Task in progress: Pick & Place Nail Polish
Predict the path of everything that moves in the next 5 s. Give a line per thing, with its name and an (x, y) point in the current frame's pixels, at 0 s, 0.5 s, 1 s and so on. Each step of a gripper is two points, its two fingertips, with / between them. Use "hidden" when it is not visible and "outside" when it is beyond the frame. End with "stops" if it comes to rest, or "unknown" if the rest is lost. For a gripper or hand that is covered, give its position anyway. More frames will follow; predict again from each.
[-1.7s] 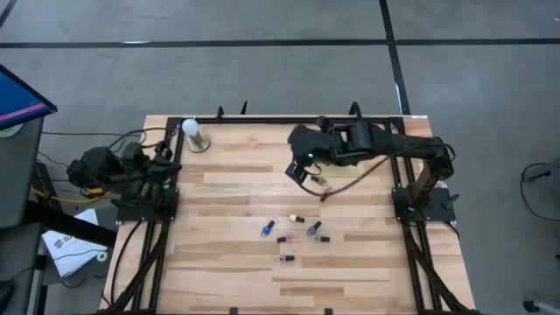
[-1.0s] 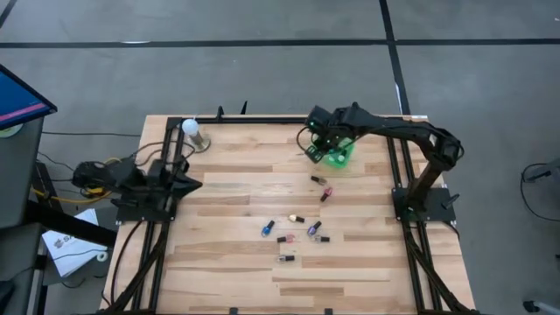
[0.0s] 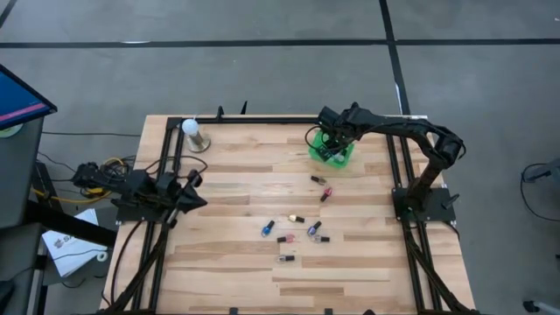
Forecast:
robot's left gripper: (205, 203)/(205, 203) (204, 202)/(204, 202) (220, 189)/(219, 189) (219, 191)/(218, 191) (218, 191)/(218, 191) (218, 191)/(218, 191) (221, 192)/(221, 192) (223, 193)/(223, 194) (217, 189)/(216, 190) stops
robot's right gripper: (331, 149)/(335, 146) (320, 147)/(327, 142) (315, 149)/(321, 144) (311, 167)/(317, 161) (316, 201)/(325, 193) (316, 198)/(329, 196) (314, 199)/(326, 198) (314, 195)/(325, 192) (315, 194)/(323, 185) (322, 196)/(330, 187) (322, 201)/(329, 191)

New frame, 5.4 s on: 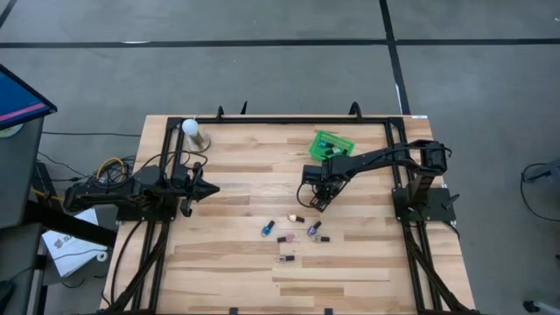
robot's right gripper: (324, 197)/(328, 191) (322, 203)/(324, 200) (304, 193)/(306, 189) (323, 153)/(326, 150) (332, 153)/(334, 150) (334, 158)/(335, 155) (331, 156)/(335, 149) (313, 165)/(319, 155) (311, 244)/(314, 231) (316, 250)/(317, 237) (318, 246)/(319, 235)

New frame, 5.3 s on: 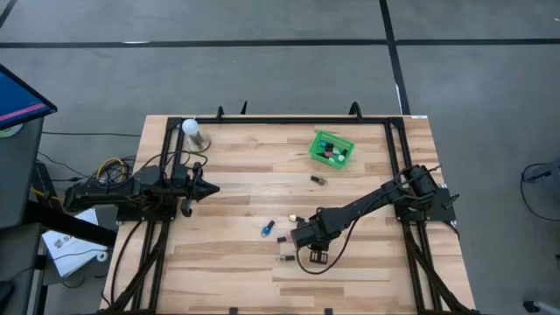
robot's right gripper: (319, 245)/(319, 239) (317, 248)/(318, 243) (309, 200)/(311, 196) (313, 162)/(313, 161) (291, 165)/(301, 161) (284, 166)/(295, 161) (288, 172)/(298, 166) (287, 171)/(296, 165) (289, 164)/(298, 158) (290, 169)/(300, 164) (291, 171)/(294, 168)

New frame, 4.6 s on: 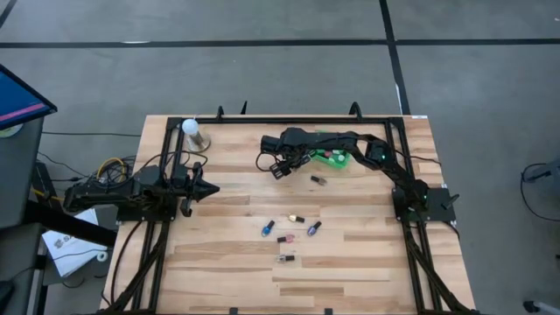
robot's right gripper: (290, 170)/(299, 164) (291, 171)/(294, 169) (288, 180)/(291, 177) (300, 159)/(304, 155) (323, 142)/(326, 138) (329, 154)/(332, 149) (324, 153)/(327, 148) (323, 150)/(326, 146) (327, 158)/(330, 153) (324, 158)/(329, 151) (318, 158)/(323, 147)

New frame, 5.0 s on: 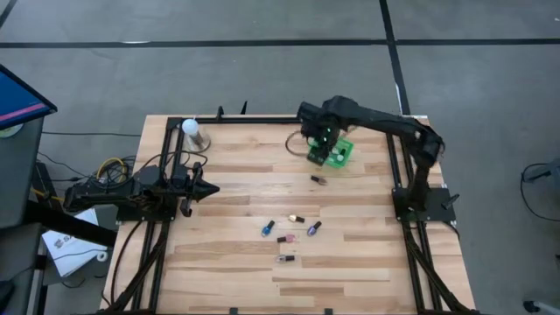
robot's right gripper: (319, 155)/(324, 145) (314, 207)/(313, 194) (313, 231)/(309, 219) (312, 237)/(308, 228) (308, 236)/(307, 233) (304, 234)/(304, 231) (315, 243)/(313, 229) (314, 251)/(312, 237) (316, 246)/(315, 237) (313, 240)/(313, 238) (314, 203)/(315, 201)

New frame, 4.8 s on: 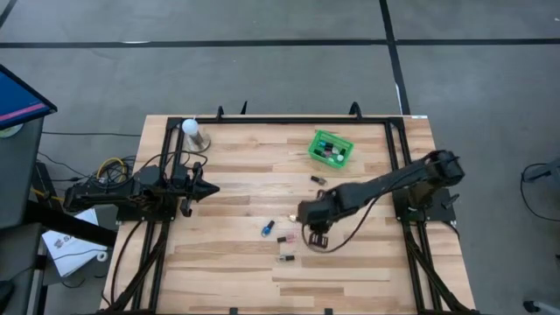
robot's right gripper: (311, 226)/(312, 223) (324, 161)/(325, 159) (337, 147)/(338, 145) (334, 148)/(336, 145) (325, 148)/(330, 139) (310, 177)/(313, 167) (313, 182)/(316, 173) (316, 187)/(318, 180) (315, 185)/(315, 183) (307, 147)/(308, 145) (322, 146)/(323, 145)

